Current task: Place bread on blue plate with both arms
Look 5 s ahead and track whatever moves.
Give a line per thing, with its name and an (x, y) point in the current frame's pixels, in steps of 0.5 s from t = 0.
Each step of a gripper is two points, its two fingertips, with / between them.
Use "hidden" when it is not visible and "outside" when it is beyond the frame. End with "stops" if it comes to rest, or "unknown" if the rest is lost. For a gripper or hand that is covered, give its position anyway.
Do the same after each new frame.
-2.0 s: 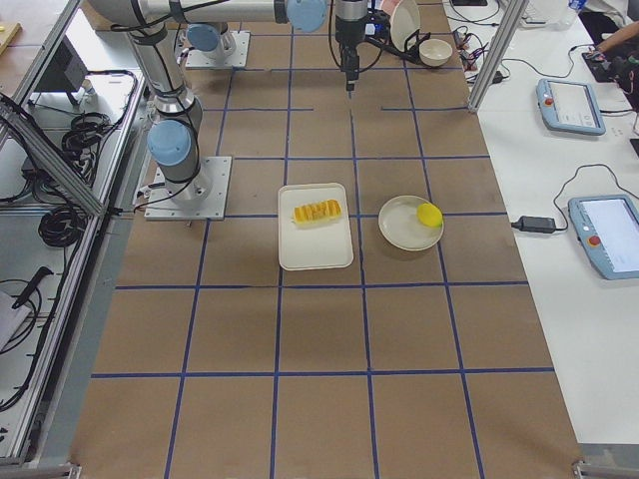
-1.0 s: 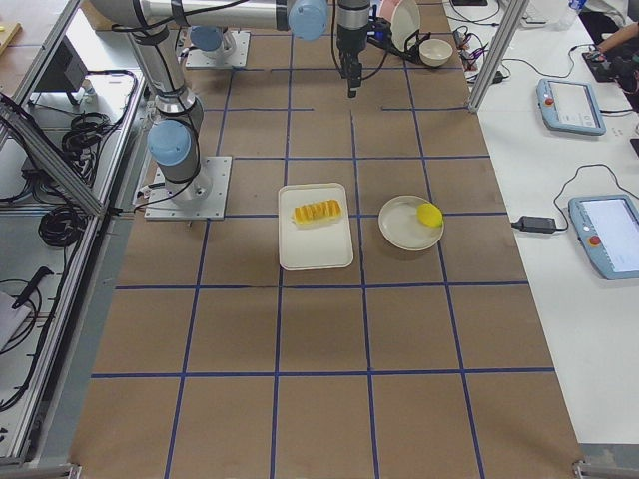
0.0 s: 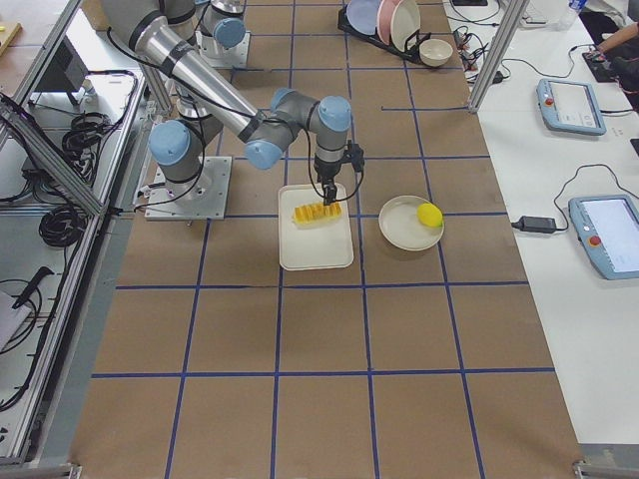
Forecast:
ridged yellow bread: (316, 212) (316, 212) (317, 209) (319, 199) (321, 190) (325, 161) (331, 115) (340, 88) (350, 75) (359, 78) (368, 82)
blue plate: (364, 15) (364, 15) (364, 13) (362, 9) (360, 4) (355, 4) (346, 9) (346, 34) (351, 73) (353, 86) (355, 96)
gripper: (329, 205)/(327, 194) (324, 215)/(322, 203) (321, 219)/(319, 206) (321, 207)/(319, 197) (321, 195)/(319, 187) (323, 166)/(322, 158) (328, 121)/(327, 113) (337, 94)/(336, 86) (348, 81)/(347, 73) (358, 83)/(357, 75) (368, 87)/(366, 79)

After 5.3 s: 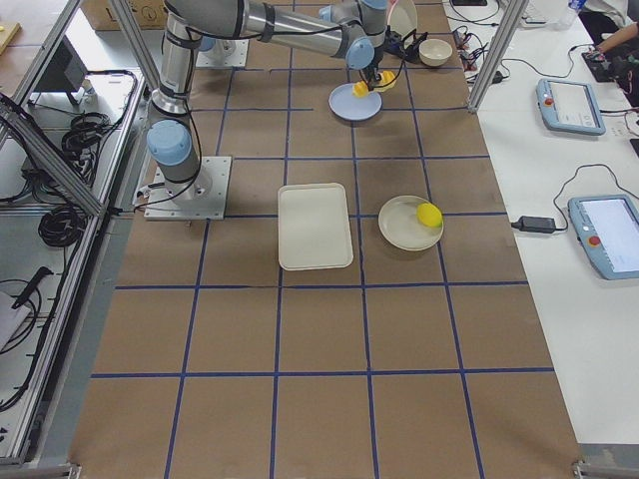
ridged yellow bread: (373, 85) (370, 87) (365, 90) (359, 95) (357, 99) (357, 102) stops
gripper: (373, 89)/(371, 82) (369, 91)/(368, 84) (364, 94)/(363, 86) (359, 99)/(357, 91) (363, 99)/(360, 91) (372, 97)/(368, 88) (384, 95)/(380, 85) (412, 95)/(408, 85) (386, 94)/(384, 84) (361, 93)/(359, 82) (348, 93)/(347, 82)

